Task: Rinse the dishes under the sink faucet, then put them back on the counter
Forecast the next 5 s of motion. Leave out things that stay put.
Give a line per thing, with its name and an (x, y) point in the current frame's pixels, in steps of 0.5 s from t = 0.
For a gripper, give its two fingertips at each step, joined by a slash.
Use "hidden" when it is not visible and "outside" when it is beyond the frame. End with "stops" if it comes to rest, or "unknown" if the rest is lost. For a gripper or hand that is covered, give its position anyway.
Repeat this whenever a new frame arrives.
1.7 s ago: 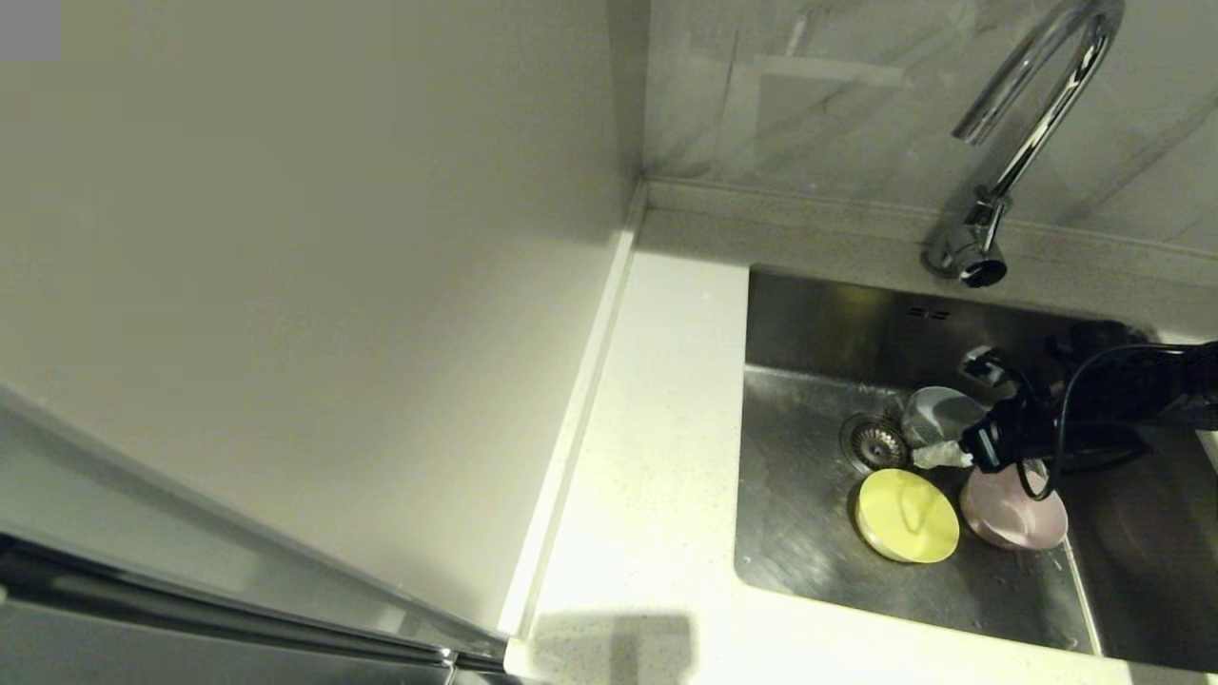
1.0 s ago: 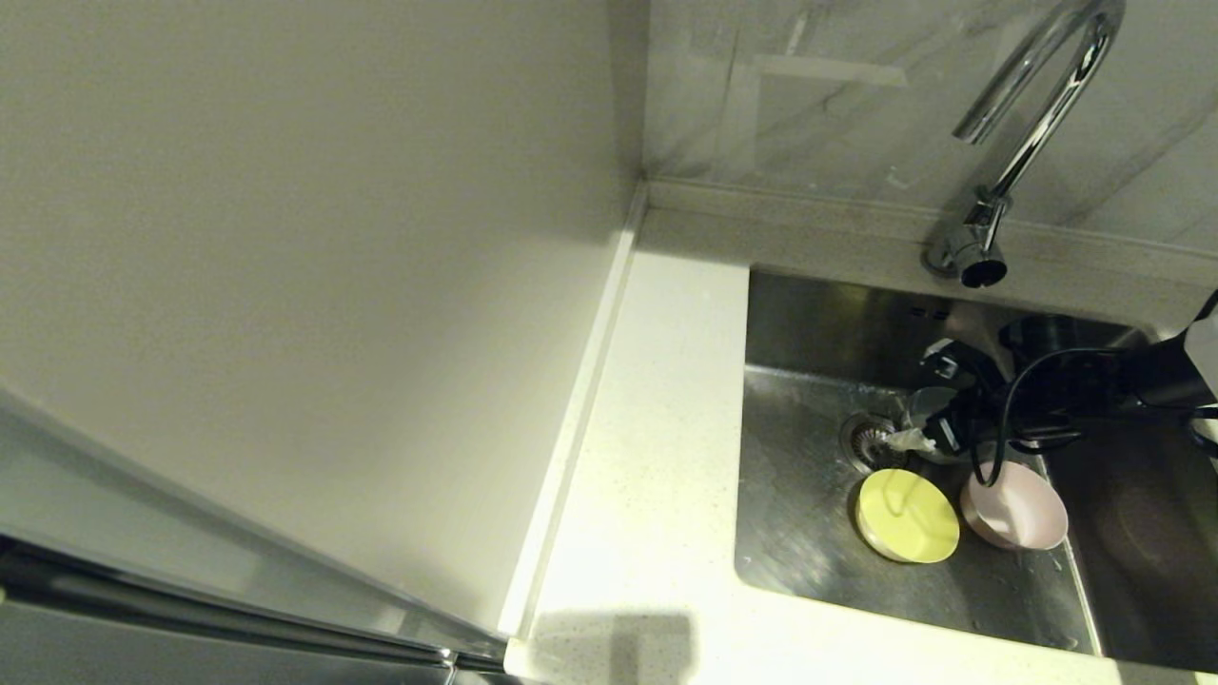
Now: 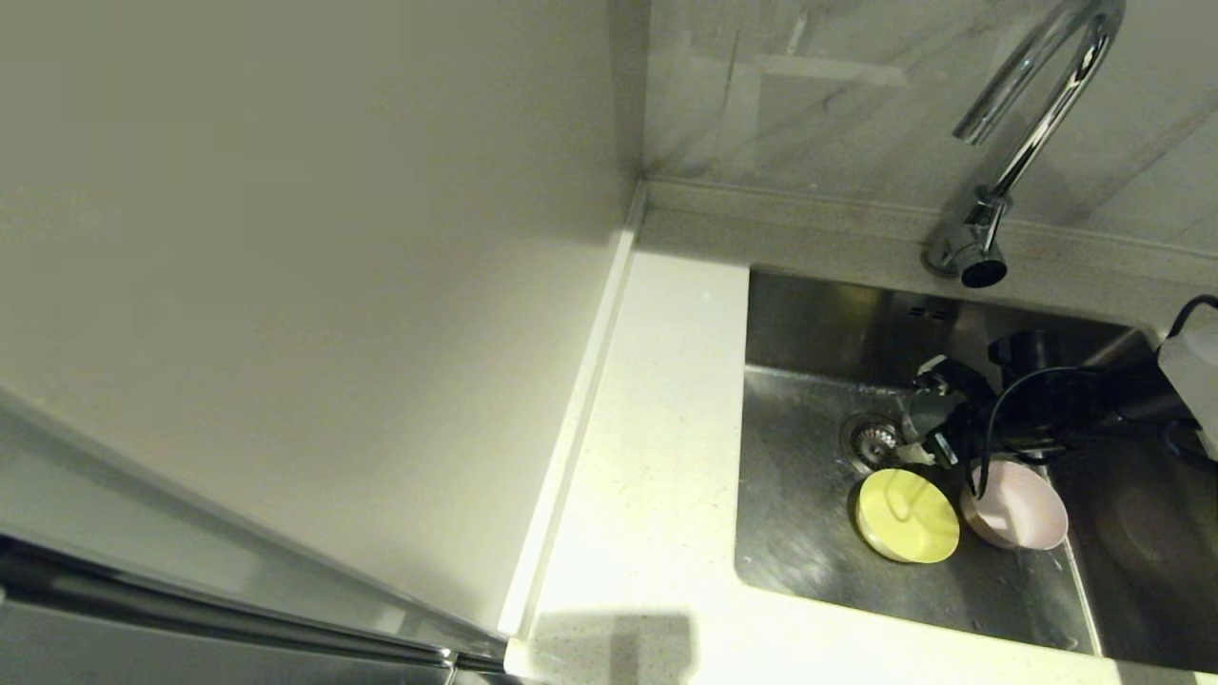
white bowl: (946, 424) (946, 424) (959, 413) (989, 407) (1026, 459) (1033, 471) (1064, 423) (1066, 433) (1058, 460) hidden hidden
robot's right gripper: (900, 455)/(945, 428) (906, 447)/(933, 432) (923, 427)/(924, 427) (944, 415)/(946, 415) (991, 454)/(992, 454) (1025, 421)/(1023, 423) (1064, 326)/(1063, 330) (1037, 326)/(1036, 330) (1059, 429)/(1058, 430) (1135, 275)/(1136, 273) (1214, 246)/(1216, 244)

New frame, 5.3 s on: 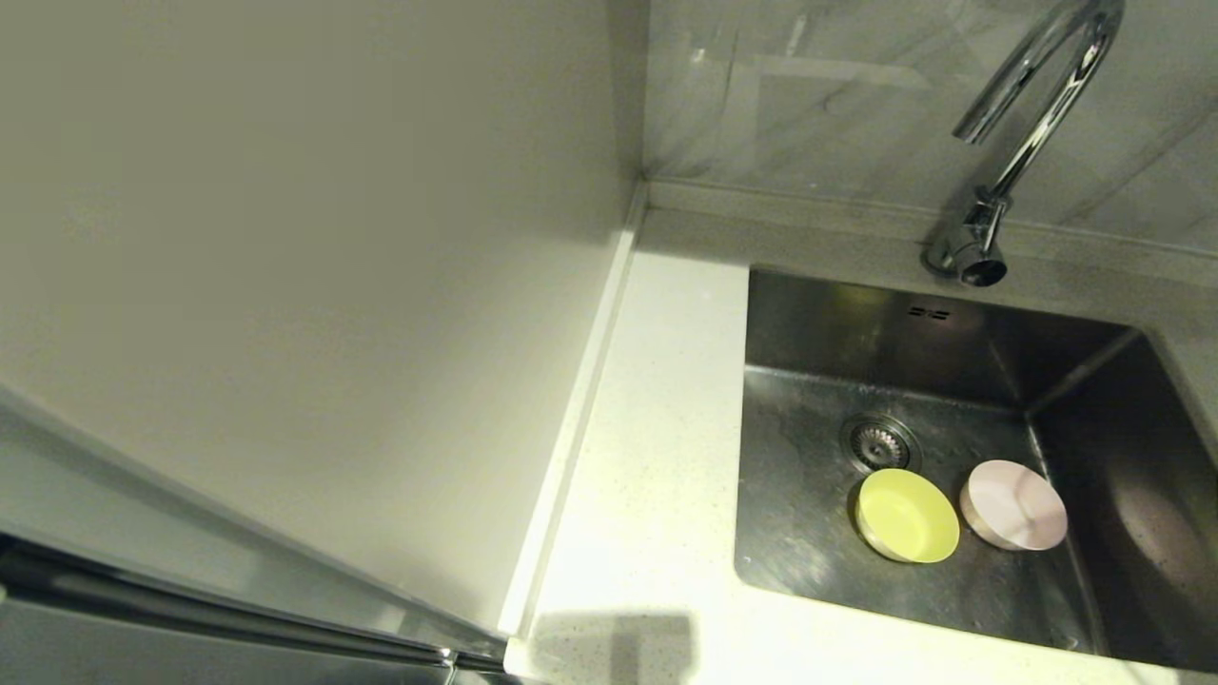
robot's right gripper: outside outside outside outside outside outside outside outside outside outside (1205, 489)/outside

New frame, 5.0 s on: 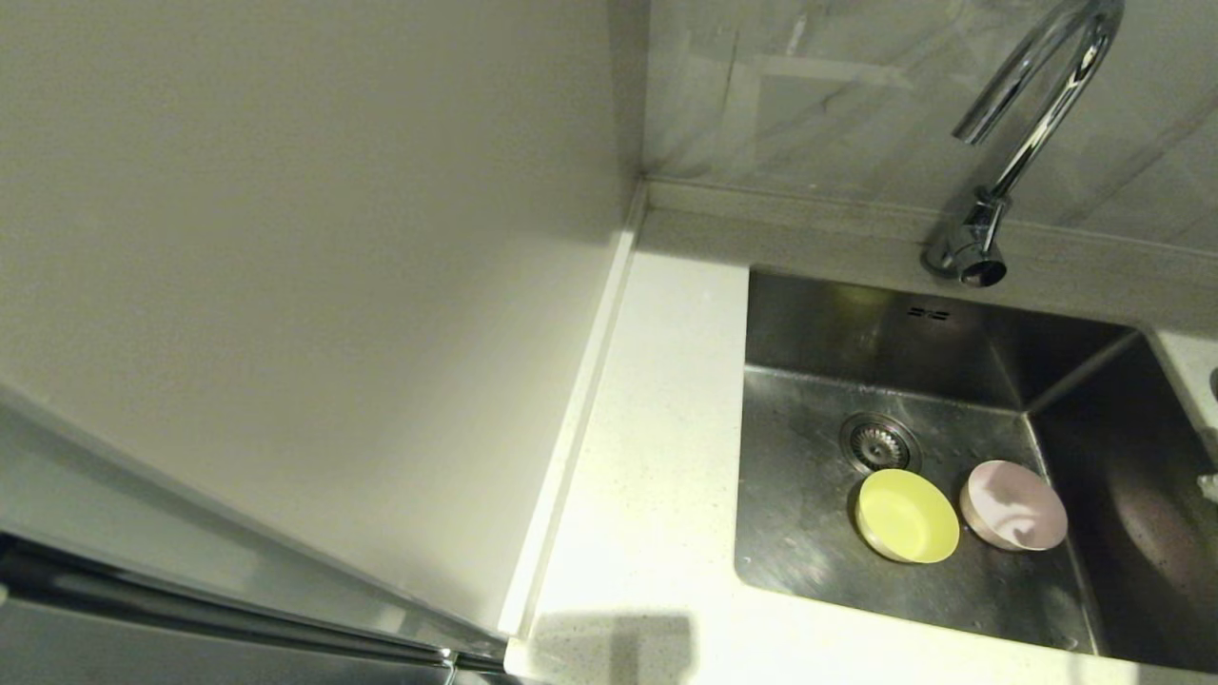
robot's right gripper: (1205, 489)/outside (1160, 596)/outside (1110, 610)/(1174, 556) (1060, 601)/(1131, 557) (959, 546)/(1021, 507) (940, 511)/(1003, 480) (945, 502)/(1013, 474) (952, 503)/(1033, 498) (926, 471)/(1005, 481) (938, 452)/(1015, 463) (947, 464)/(1025, 477)

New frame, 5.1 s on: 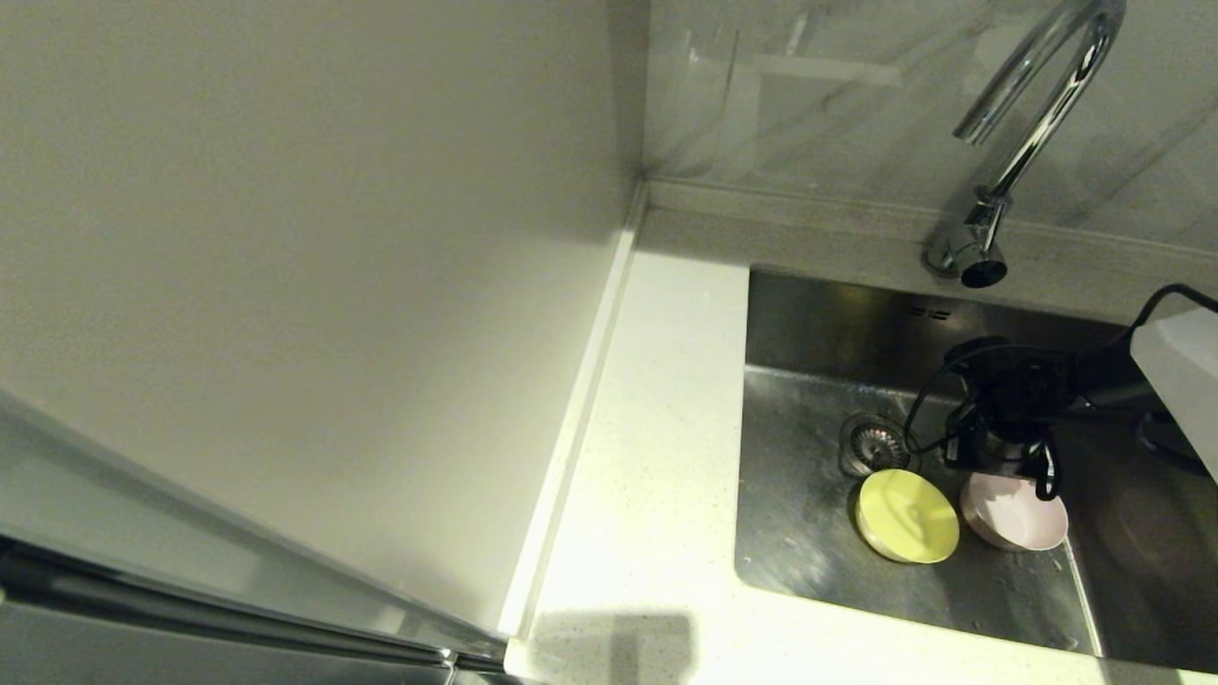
pink bowl: (1013, 504) (1013, 504) (1013, 504) (1015, 501) (1024, 490) (1040, 480) (1126, 396) hidden hidden hidden hidden
robot's right gripper: (948, 469)/(1026, 481) (948, 497)/(1028, 510) (922, 493)/(997, 505) (935, 480)/(978, 485) (967, 473)/(969, 473) (982, 467)/(984, 467) (1050, 394)/(1053, 394) outside outside outside outside

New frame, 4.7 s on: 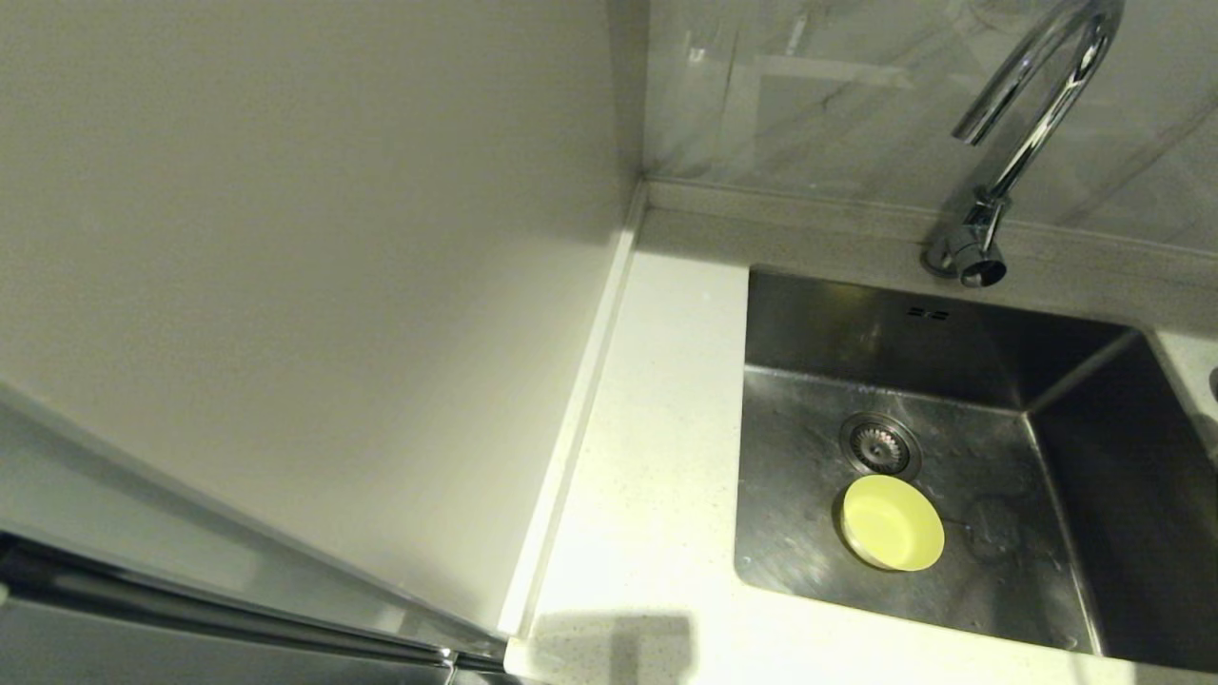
robot's right gripper: outside outside outside outside (1208, 391)/outside (1081, 429)/(1154, 390) (1001, 518)/(1050, 466) (933, 479)/(978, 433) (912, 482)/(958, 441) (911, 505)/(953, 459) (910, 526)/(949, 480)

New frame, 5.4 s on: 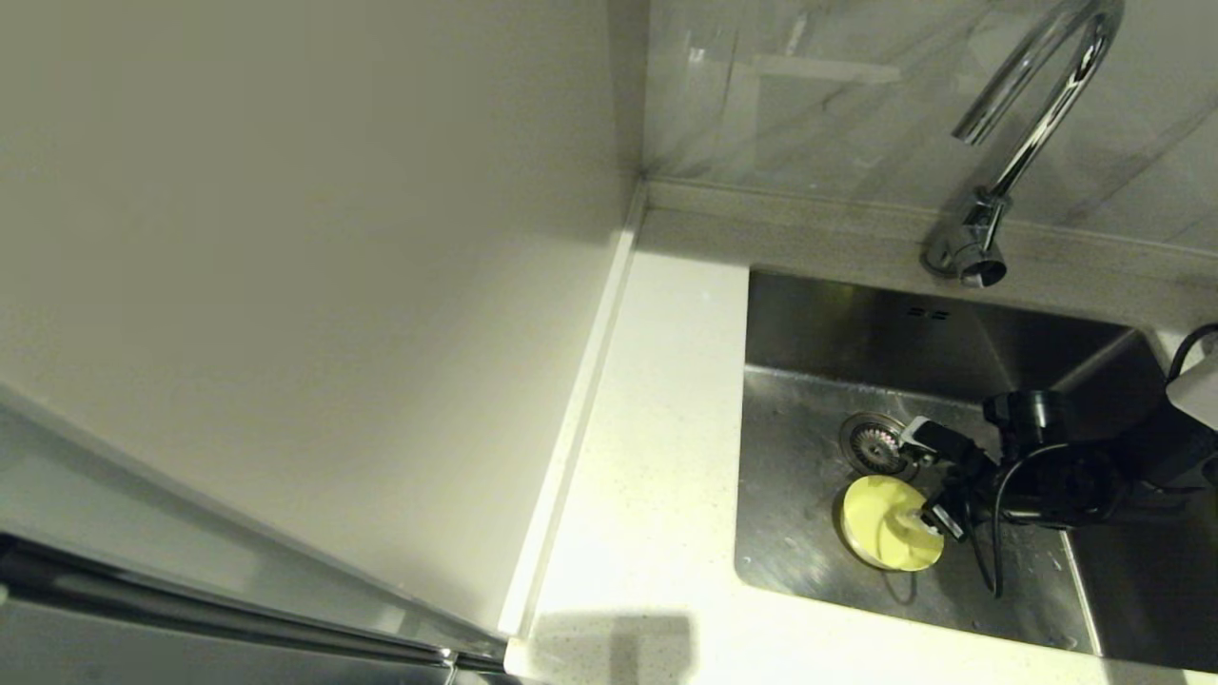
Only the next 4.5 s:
yellow bowl: (891, 523) (891, 523) (902, 516) (942, 481) (1032, 407) hidden hidden hidden hidden hidden
robot's right gripper: (899, 519)/(938, 475) (906, 519)/(929, 492) (922, 504)/(923, 503) (962, 468)/(963, 467) (1097, 394)/(1100, 394) (1201, 315)/(1204, 315) outside outside outside outside

